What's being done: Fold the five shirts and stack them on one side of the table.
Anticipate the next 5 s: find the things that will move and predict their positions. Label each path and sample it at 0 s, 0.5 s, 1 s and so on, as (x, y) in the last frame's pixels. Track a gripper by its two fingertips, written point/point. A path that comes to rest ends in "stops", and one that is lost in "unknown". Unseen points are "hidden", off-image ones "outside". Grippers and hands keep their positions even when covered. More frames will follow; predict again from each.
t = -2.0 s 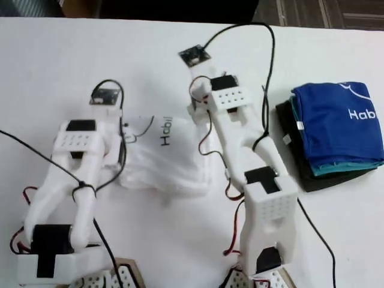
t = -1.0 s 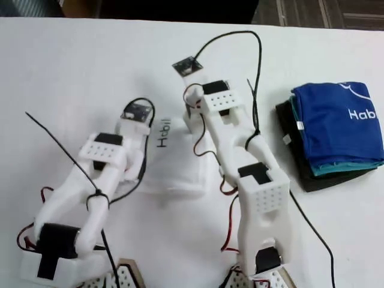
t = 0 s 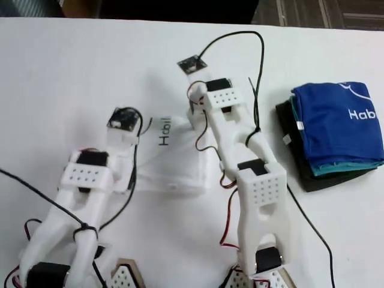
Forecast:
white printed shirt: (162, 155) (163, 154) (163, 154) (163, 154) (164, 155) (165, 158) (174, 159) (205, 152) (204, 153) (203, 154) (200, 154)
left gripper: (124, 180)/(118, 179) (126, 175)/(120, 174) (118, 170)/(112, 169) (70, 164)/(64, 164) (38, 162)/(32, 164) (30, 167)/(23, 169) (25, 170)/(19, 172) (34, 165)/(28, 166) stops
right gripper: (206, 124)/(200, 126) (213, 116)/(204, 118) (213, 110)/(203, 114) (188, 114)/(179, 126) (175, 120)/(166, 134) (178, 128)/(172, 137) (189, 135)/(184, 139) (224, 134)/(218, 136) (223, 126)/(215, 129) (220, 135)/(211, 139) (214, 138)/(208, 141)

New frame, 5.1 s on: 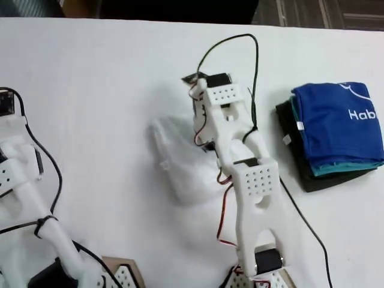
white printed shirt: (199, 154) (202, 147) (243, 104) (305, 97) (334, 106) (335, 115) (337, 115) (336, 114) (333, 114) (335, 116) (337, 117)
right gripper: (213, 139)/(208, 141) (220, 119)/(214, 122) (257, 87)/(252, 89) (318, 89)/(313, 90) (355, 100)/(349, 101) (369, 109)/(361, 111) (369, 99)/(355, 102) (350, 87)/(331, 89) (331, 91)/(311, 94) (327, 93)/(309, 96) (334, 93)/(316, 94)

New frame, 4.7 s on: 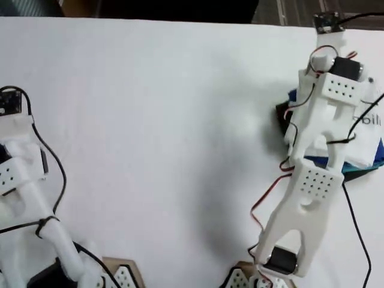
white printed shirt: (337, 117) (337, 117) (338, 117) (338, 117) (339, 118) (342, 118) (344, 117) stops
left gripper: (42, 165)/(36, 166) (45, 167)/(39, 168) (49, 169)/(43, 170) (49, 168)/(43, 170) (51, 167)/(45, 167) (53, 166)/(47, 166) (53, 166)/(47, 166) (53, 166)/(47, 166) (53, 166)/(47, 166) outside outside
right gripper: (330, 94)/(312, 95) (337, 93)/(319, 93) (345, 92)/(326, 90) (366, 111)/(351, 109) (373, 137)/(363, 134) (372, 144)/(364, 142) (375, 142)/(367, 140) (378, 135)/(369, 132) (381, 127)/(371, 125) (303, 115)/(289, 116) (280, 115)/(267, 118)

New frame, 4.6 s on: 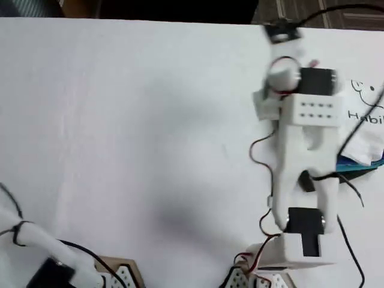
red shirt: hidden hidden hidden hidden (18, 140) (96, 114) (138, 136) (154, 145) stops
left gripper: outside outside outside outside (7, 123)/(2, 125) (122, 107)/(116, 105) (150, 121)/(134, 114) (98, 121)/(76, 116) (45, 144)/(29, 144) (14, 158)/(0, 161) (17, 153)/(0, 156)
right gripper: (287, 112)/(272, 114) (279, 116)/(265, 119) (271, 120)/(258, 123) (266, 122)/(254, 126) (266, 121)/(254, 125) (266, 119)/(254, 123) (265, 118)/(253, 122) (238, 118)/(226, 124) (190, 118)/(177, 128) (159, 116)/(145, 129) (163, 108)/(147, 121)

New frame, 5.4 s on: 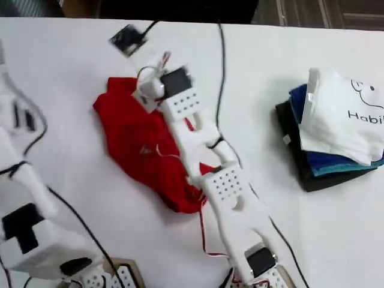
red shirt: (154, 145) (154, 145) (157, 142) (161, 138) (164, 137) (164, 137) (164, 137) (164, 138) (162, 140) stops
left gripper: (43, 131)/(17, 133) (85, 109)/(61, 112) (88, 116)/(65, 118) (88, 115)/(65, 118) (88, 115)/(65, 118) (88, 115)/(65, 118) (88, 115)/(65, 118) (88, 115)/(65, 118) (89, 116)/(66, 118) (92, 117)/(69, 120) (96, 119)/(73, 121)
right gripper: (168, 99)/(152, 113) (160, 119)/(148, 130) (160, 114)/(156, 118) (179, 101)/(175, 104) (196, 97)/(189, 101) (204, 94)/(195, 99) (206, 97)/(194, 100) (203, 104)/(193, 106) (195, 109)/(189, 112) (185, 104)/(179, 107) (186, 101)/(176, 106)

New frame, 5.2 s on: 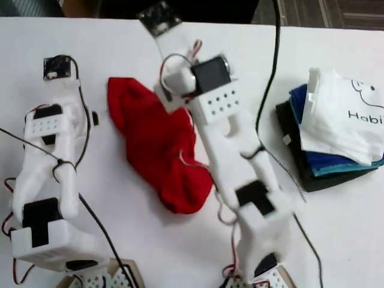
right gripper: (193, 106)/(179, 112) (197, 159)/(184, 169) (209, 159)/(196, 170) (218, 163)/(202, 170) (223, 166)/(206, 169) (213, 167)/(198, 168) (206, 163)/(191, 165) (201, 159)/(186, 161) (195, 159)/(185, 160) (190, 159)/(183, 160) (210, 152)/(205, 151)

